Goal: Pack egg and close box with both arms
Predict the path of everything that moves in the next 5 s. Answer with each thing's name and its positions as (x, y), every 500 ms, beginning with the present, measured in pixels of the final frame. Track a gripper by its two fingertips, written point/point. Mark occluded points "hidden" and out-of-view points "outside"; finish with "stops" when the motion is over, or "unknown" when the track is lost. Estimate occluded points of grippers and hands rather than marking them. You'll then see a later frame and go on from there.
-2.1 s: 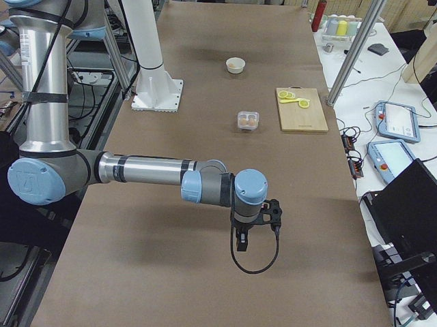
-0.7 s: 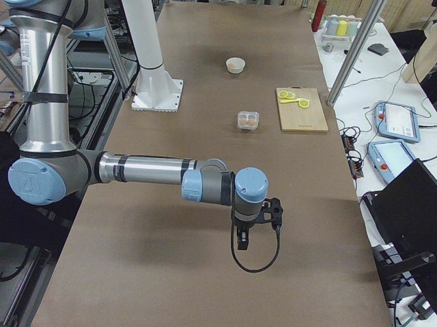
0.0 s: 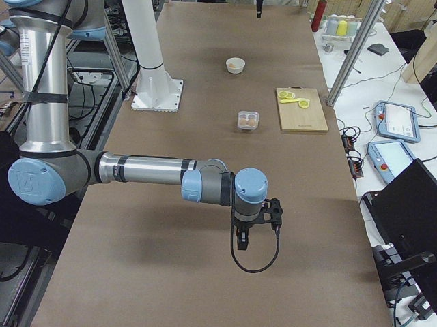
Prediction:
robot's left gripper: (259, 17)/(258, 20) (259, 29)/(256, 34) (257, 39)/(253, 45) (256, 44)/(250, 49) (251, 50)/(244, 56) (246, 57)/(238, 62) (242, 61)/(235, 65) (241, 61)/(234, 65) (241, 62)/(233, 66) (237, 65)/(230, 69) (237, 66)/(229, 69)

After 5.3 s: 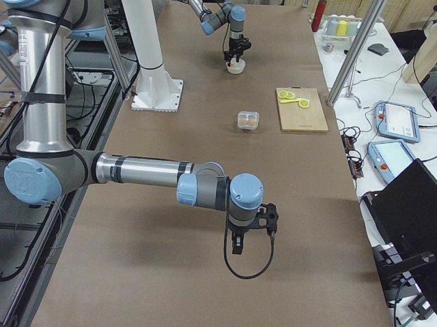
brown egg: (232, 66) (232, 66) (232, 66) (233, 66) (234, 66) (234, 66) (234, 65) (235, 65) (238, 64) (242, 65) (246, 69)
robot's left gripper: (237, 65)/(229, 69) (236, 66)/(229, 69) (236, 67)/(229, 70) (236, 67)/(230, 71) (237, 68)/(230, 71) (236, 70)/(231, 72) (235, 70)/(231, 72) (236, 68)/(231, 70) (239, 66)/(234, 68) (242, 67)/(238, 69) (246, 71)/(242, 74)

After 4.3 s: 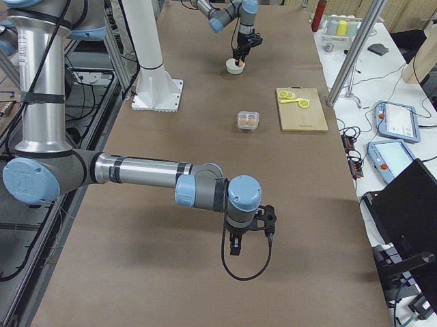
brown egg: (240, 63) (244, 67) (247, 72) (249, 79) (249, 87) (248, 95) (248, 102) (248, 106) (249, 109) (248, 112) (246, 114)
robot's left gripper: (241, 66)/(236, 68) (244, 69)/(240, 72) (249, 76)/(245, 78) (250, 83)/(246, 85) (248, 92)/(244, 94) (247, 101)/(243, 103) (248, 105)/(245, 107) (251, 109)/(248, 111) (251, 111)/(248, 114) (249, 114)/(246, 117) (248, 114)/(245, 117)

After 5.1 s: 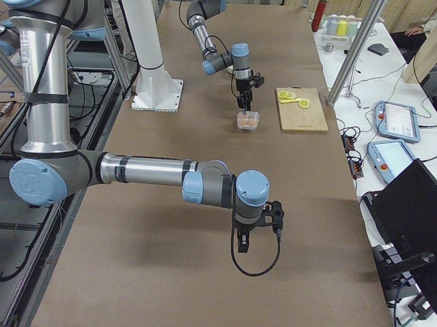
robot's left gripper: (248, 114)/(245, 117) (250, 111)/(244, 116) (253, 104)/(247, 109) (258, 89)/(252, 94) (263, 67)/(257, 72) (262, 46)/(255, 52) (262, 27)/(255, 33) (262, 16)/(256, 23) (259, 10)/(253, 17) (258, 8)/(253, 14) (255, 4)/(250, 10)

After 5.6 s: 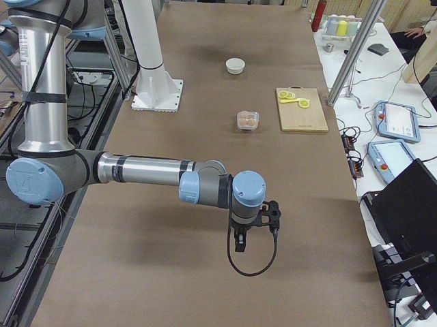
robot's right gripper: (239, 221)/(238, 247) (244, 195)/(243, 220) (246, 179)/(246, 203) (246, 172)/(247, 188) (246, 163)/(247, 172) (246, 154)/(246, 154) (247, 145)/(247, 145) (247, 135)/(247, 135) (254, 128)/(254, 128) (259, 123)/(259, 123) (256, 121)/(256, 121)

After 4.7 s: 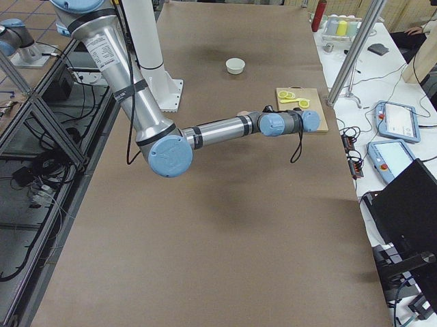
robot's right gripper: (258, 121)/(258, 121) (255, 122)/(255, 122) (251, 124)/(251, 124) (251, 120)/(251, 120) (254, 116)/(254, 116) (255, 113)/(255, 113) (259, 113)/(259, 113) (269, 126)/(269, 126) (275, 142)/(275, 142) (280, 155)/(281, 164) (286, 168)/(289, 190)

